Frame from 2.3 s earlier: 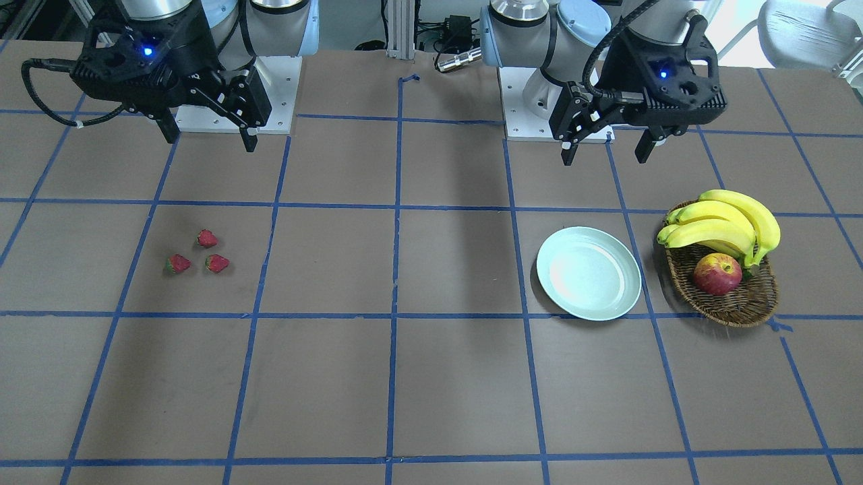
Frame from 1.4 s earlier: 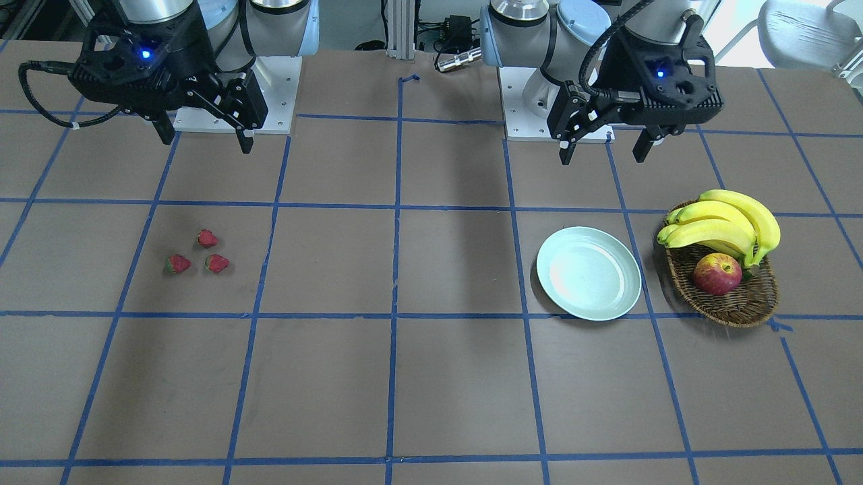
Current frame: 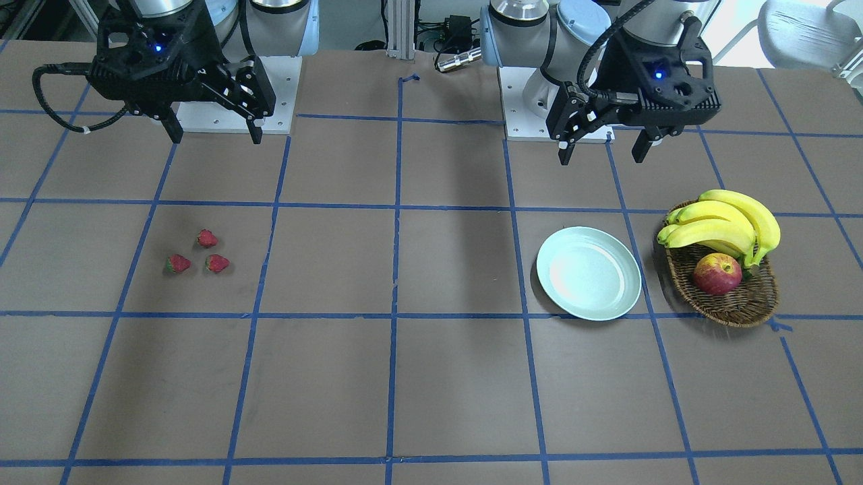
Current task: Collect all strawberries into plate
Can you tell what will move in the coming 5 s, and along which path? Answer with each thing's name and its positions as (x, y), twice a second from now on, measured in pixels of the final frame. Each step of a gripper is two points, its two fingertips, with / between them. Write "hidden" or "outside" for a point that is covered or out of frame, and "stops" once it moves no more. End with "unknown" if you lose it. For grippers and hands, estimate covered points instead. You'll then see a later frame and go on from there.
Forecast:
red strawberry: (217, 264) (217, 264) (217, 264) (217, 264) (218, 265) (220, 266) (222, 267) (314, 274) (397, 281) (404, 285) (411, 288)
robot's right gripper: (255, 140)/(183, 139) (249, 179)/(187, 177) (234, 237)/(184, 238) (243, 263)/(197, 265) (245, 259)/(203, 261) (237, 259)/(214, 260) (255, 270)/(235, 268) (338, 265)/(319, 261) (410, 279)/(392, 274) (428, 287)/(407, 280) (398, 276)/(352, 265)

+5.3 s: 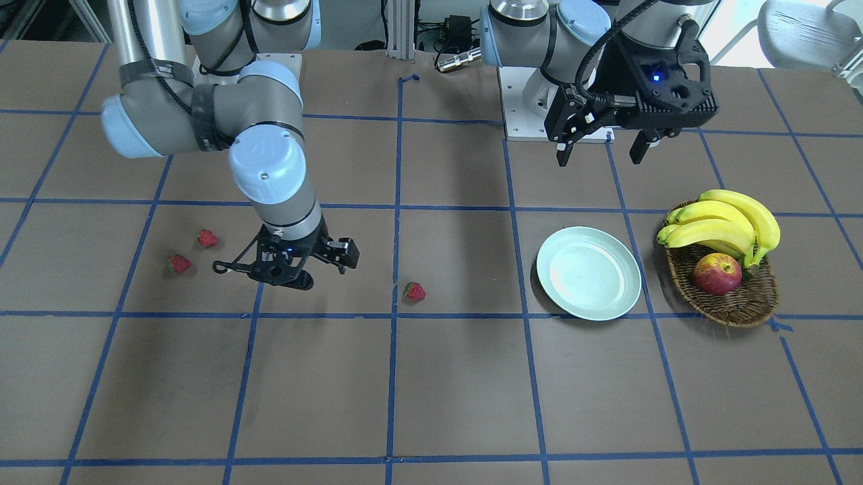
red strawberry: (415, 291) (415, 291) (415, 291) (417, 292) (418, 292) (419, 292) (422, 295) (456, 300) (496, 299) hidden hidden
red strawberry: (178, 264) (178, 264) (178, 264) (178, 264) (178, 264) (211, 263) (257, 260) (321, 255) (366, 255) (394, 261) (423, 266)
robot's left gripper: (627, 163)/(560, 166) (543, 215)/(482, 220) (475, 258)/(430, 277) (445, 277)/(408, 303) (433, 281)/(400, 307) (423, 290)/(405, 305) (418, 296)/(406, 305) (486, 299)/(472, 306) (580, 290)/(564, 292) (602, 296)/(586, 296) (616, 297)/(575, 296)
robot's right gripper: (338, 267)/(290, 259) (258, 271)/(207, 271) (196, 271)/(146, 272) (205, 262)/(164, 264) (189, 265)/(169, 265) (203, 265)/(183, 265) (273, 261)/(254, 259) (355, 254)/(338, 252) (427, 261)/(409, 258) (445, 267)/(424, 262) (401, 272)/(356, 263)

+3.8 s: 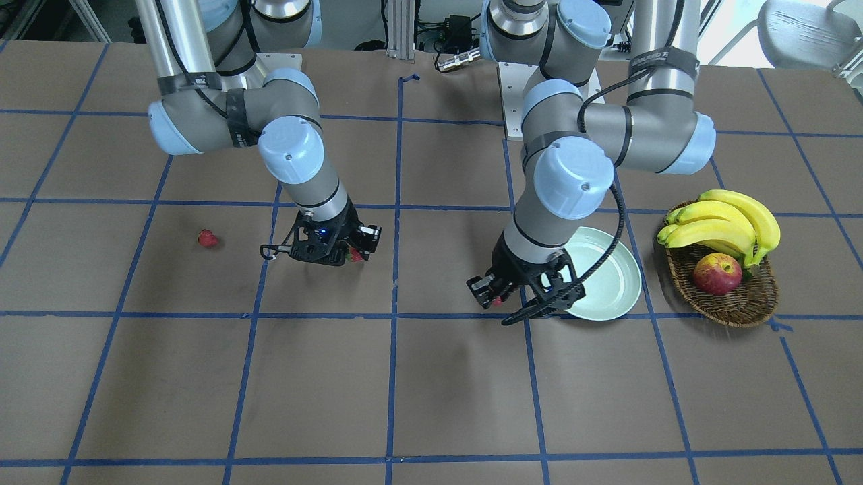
red strawberry: (496, 299) hidden hidden hidden hidden (618, 298) (618, 298) (618, 298) (618, 298) hidden hidden
red strawberry: (356, 253) (384, 259) (412, 264) (433, 268) hidden hidden hidden hidden hidden hidden hidden
red strawberry: (206, 238) (206, 238) (206, 238) (206, 238) (206, 238) (206, 238) (220, 241) (246, 246) (275, 251) (333, 258) (392, 265)
robot's left gripper: (553, 293)/(537, 297) (601, 296)/(585, 296) (610, 296)/(578, 295) (583, 292)/(532, 294) (486, 268)/(444, 289) (467, 261)/(432, 288) (457, 258)/(426, 285) (449, 263)/(424, 284) (438, 269)/(426, 279) (485, 282)/(471, 288) (561, 284)/(544, 285)
robot's right gripper: (404, 258)/(387, 255) (444, 266)/(427, 263) (430, 270)/(388, 262) (328, 268)/(281, 262) (236, 250)/(187, 249) (225, 237)/(181, 237) (221, 238)/(196, 238) (224, 245)/(206, 244) (282, 250)/(264, 248) (355, 251)/(339, 247) (426, 263)/(410, 258)

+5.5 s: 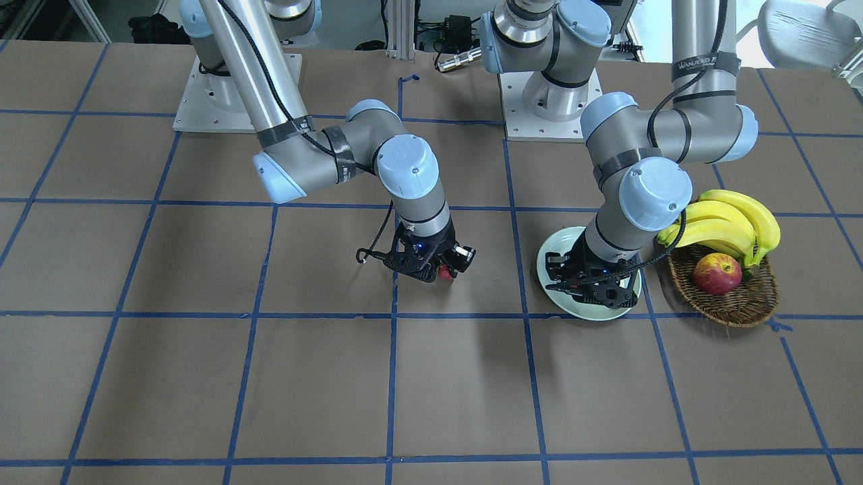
red strawberry: (445, 271) (439, 276) (438, 276) (438, 276) (439, 276) (440, 276) (452, 279) (480, 284) (542, 283) (603, 282) (603, 285)
robot's left gripper: (576, 287)/(559, 285) (585, 290)/(556, 286) (585, 286)/(537, 284) (507, 270)/(463, 283) (466, 268)/(426, 286) (456, 270)/(420, 285) (441, 275)/(428, 280) (486, 284)/(471, 288) (579, 274)/(564, 274) (607, 278)/(591, 276) (625, 281)/(581, 279)
robot's right gripper: (455, 270)/(438, 265) (424, 273)/(379, 262) (325, 278)/(273, 268) (268, 232)/(205, 224) (258, 170)/(187, 164) (258, 154)/(185, 153) (253, 148)/(179, 150) (245, 160)/(168, 161) (248, 168)/(173, 168) stops

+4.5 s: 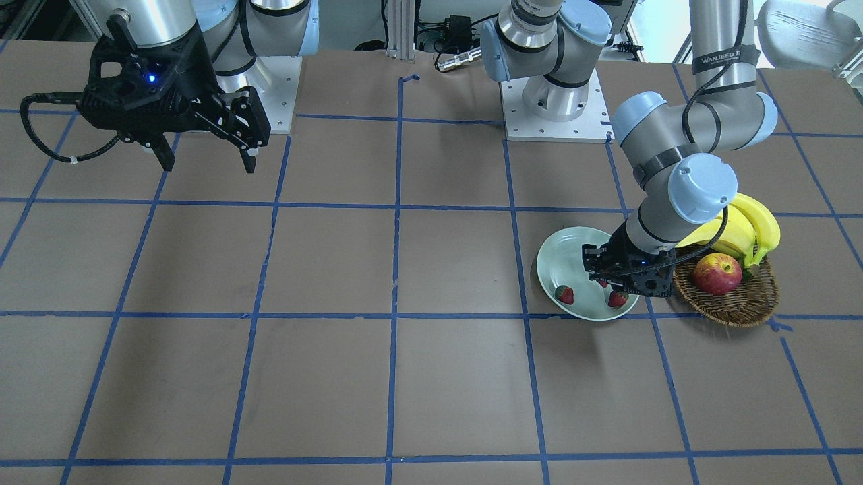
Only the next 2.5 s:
robot's left gripper: (607, 278)/(591, 276) (625, 281)/(581, 279) (633, 221)/(571, 219) (633, 176)/(565, 174) (632, 164)/(564, 162) (637, 154)/(570, 153)
robot's right gripper: (249, 169)/(175, 167) (248, 168)/(174, 166) (220, 172)/(144, 166) (208, 173)/(134, 168) (218, 169)/(146, 166) (248, 167)/(175, 169)

